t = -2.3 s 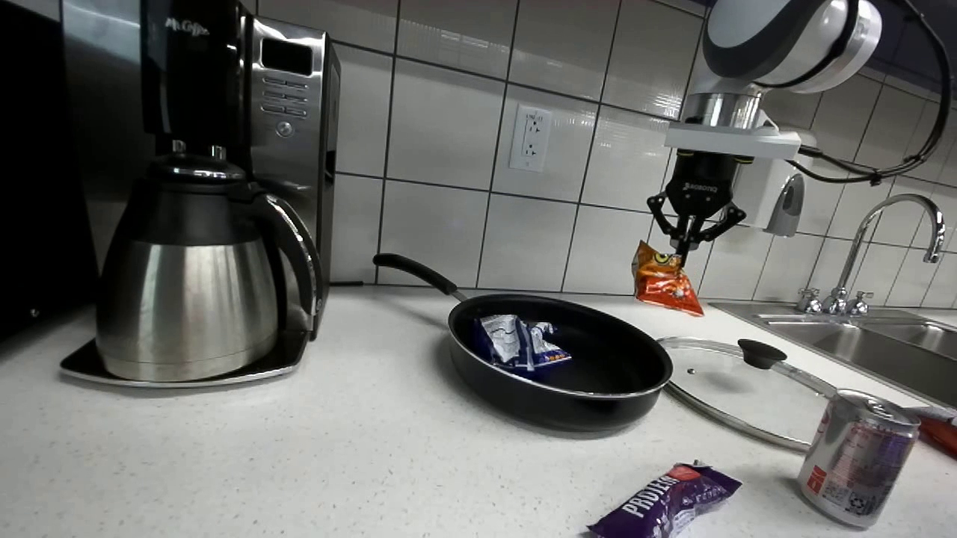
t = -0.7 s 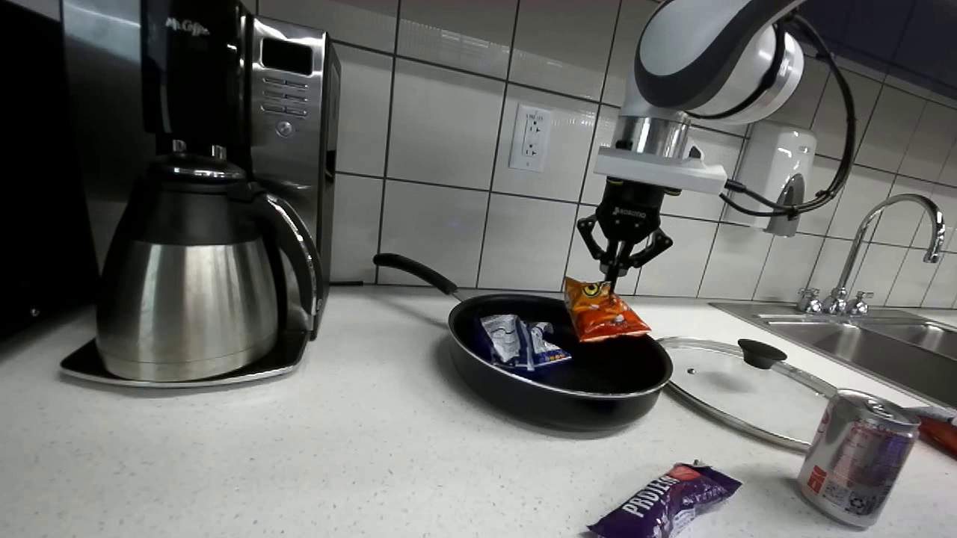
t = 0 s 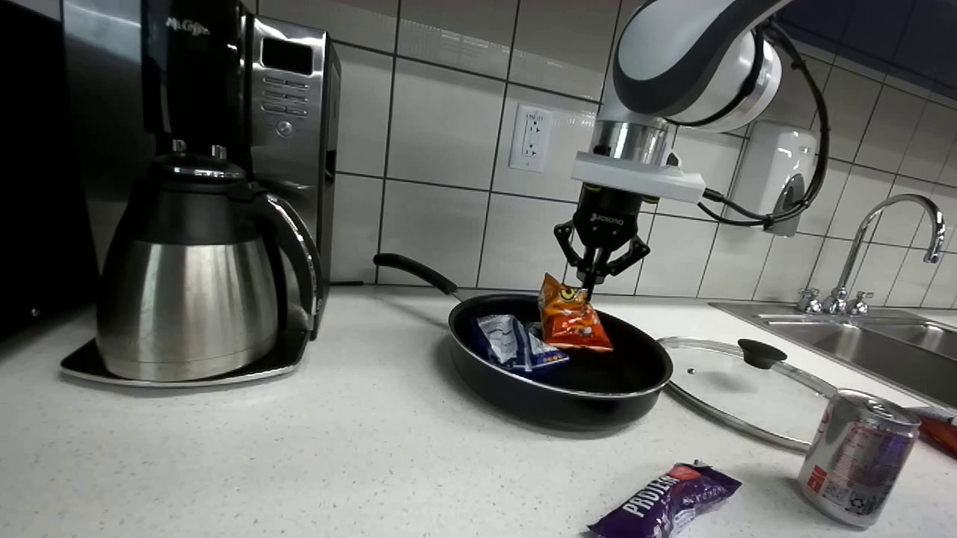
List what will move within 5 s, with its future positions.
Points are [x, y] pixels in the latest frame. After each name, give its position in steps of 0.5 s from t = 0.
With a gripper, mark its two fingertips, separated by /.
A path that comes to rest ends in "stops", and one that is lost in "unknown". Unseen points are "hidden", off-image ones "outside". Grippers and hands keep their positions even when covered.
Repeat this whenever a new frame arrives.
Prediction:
orange snack bag: [571, 315] [565, 323] [570, 318] [565, 318] [560, 318] [560, 324] [564, 335] stops
gripper: [584, 299]/[583, 299] [579, 308]/[578, 308] [582, 302]/[581, 302] [584, 303]/[573, 301] [602, 301]/[556, 292] [612, 303]/[551, 292] [614, 326]/[552, 317] [622, 304]/[562, 294] [646, 275]/[585, 263] [692, 277]/[628, 263] [752, 286]/[681, 270]

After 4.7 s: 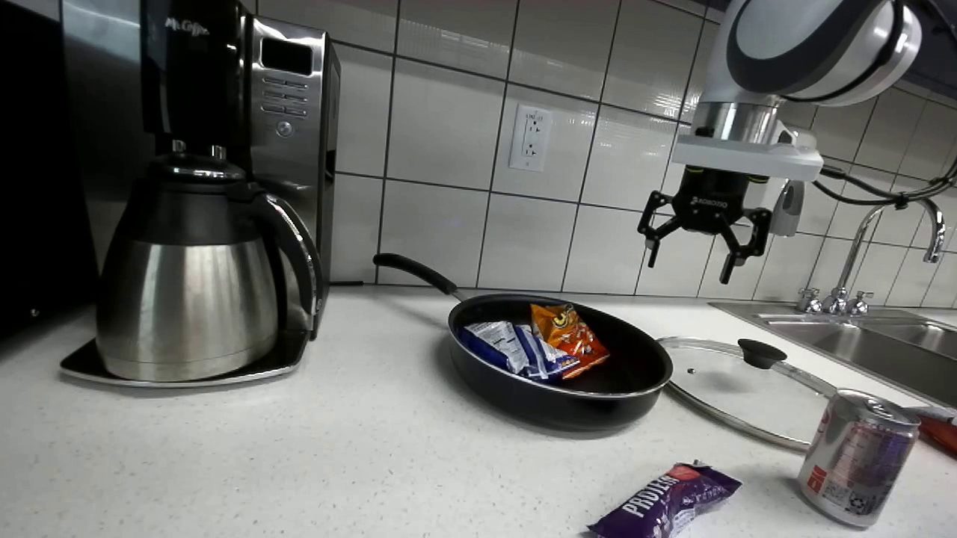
gripper: [719, 282]/[652, 267] [795, 290]/[719, 272] [919, 309]/[825, 283] outside/[916, 307] outside outside outside outside outside outside/[952, 397] outside

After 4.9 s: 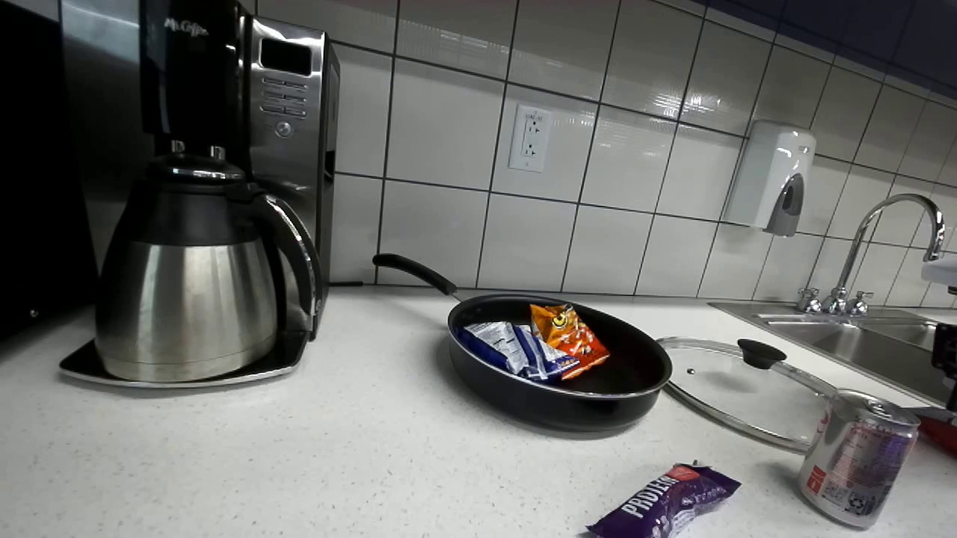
red chip bag: [948, 430] [948, 430] [947, 426] [937, 390] [914, 349] [858, 305] [780, 288] [717, 286] [678, 285] [639, 284] [619, 300]
gripper: outside/[956, 410] outside outside outside [918, 328]/[917, 327] [851, 288]/[851, 288] [769, 273]/[768, 273] [698, 277]/[697, 277] [654, 276]/[654, 275] [622, 269]/[622, 269] [613, 278]/[613, 278]

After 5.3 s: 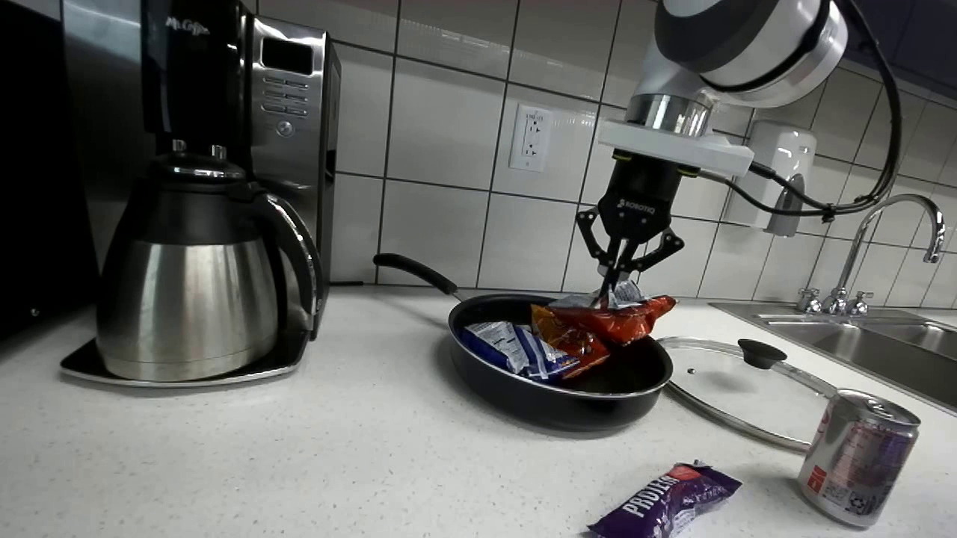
red chip bag: [612, 315] [610, 341] [610, 358] stops
gripper: [604, 298]/[604, 298] [599, 327]/[599, 327] [602, 343]/[601, 343] [605, 350]/[596, 348] [626, 336]/[576, 323] [645, 312]/[577, 294] [662, 303]/[596, 285] [701, 299]/[631, 281] [770, 308]/[692, 287] [846, 317]/[762, 296] [855, 322]/[770, 301]

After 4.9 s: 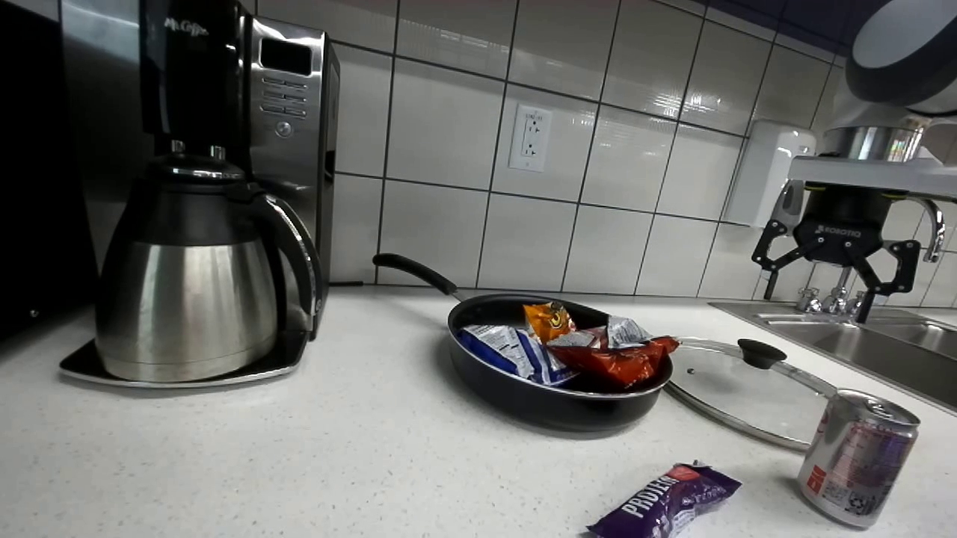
glass lid with black knob: [754, 390] [754, 390] [754, 390] [754, 390] [754, 390] [754, 390] [754, 390] [753, 390] [752, 388] [759, 369] [767, 352]
gripper: [855, 322]/[770, 301] [855, 323]/[770, 302] [840, 326]/[760, 305] [821, 339]/[744, 320] [809, 350]/[732, 332] [805, 361]/[729, 343] [799, 362]/[725, 344] [790, 366]/[725, 349] [780, 366]/[731, 353] [780, 351]/[733, 338] [795, 330]/[745, 318]

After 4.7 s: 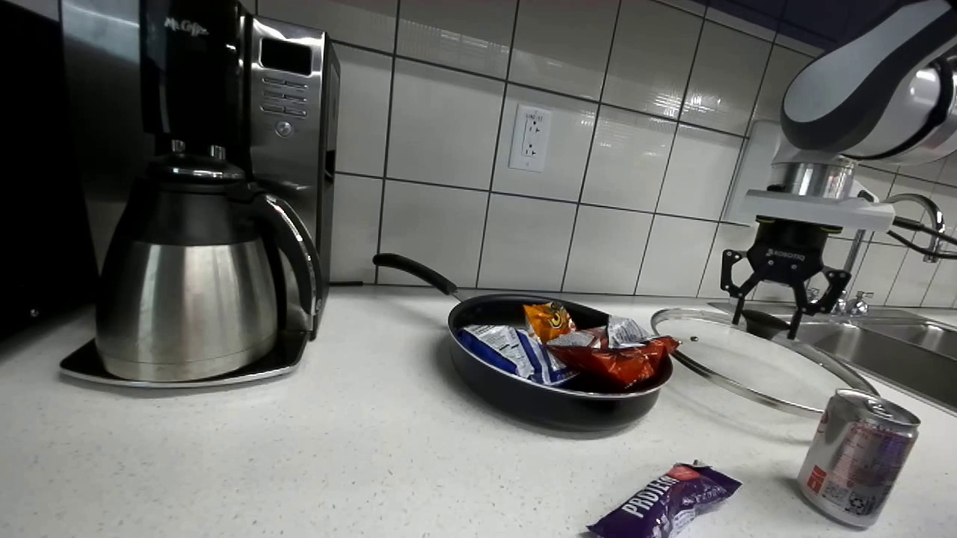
red chip bag: [613, 354] [613, 354] [613, 354] [613, 354] [613, 354] [607, 349] [598, 340] stops
glass lid with black knob: [763, 360] [770, 345] [751, 330] [693, 313] [627, 312] [579, 313] [553, 315] [549, 317] stops
gripper: [786, 338]/[738, 325] [801, 324]/[750, 313] [781, 296]/[730, 288] [716, 283]/[669, 277] [647, 282]/[604, 277] [598, 282]/[555, 279] [573, 282]/[529, 281] stops

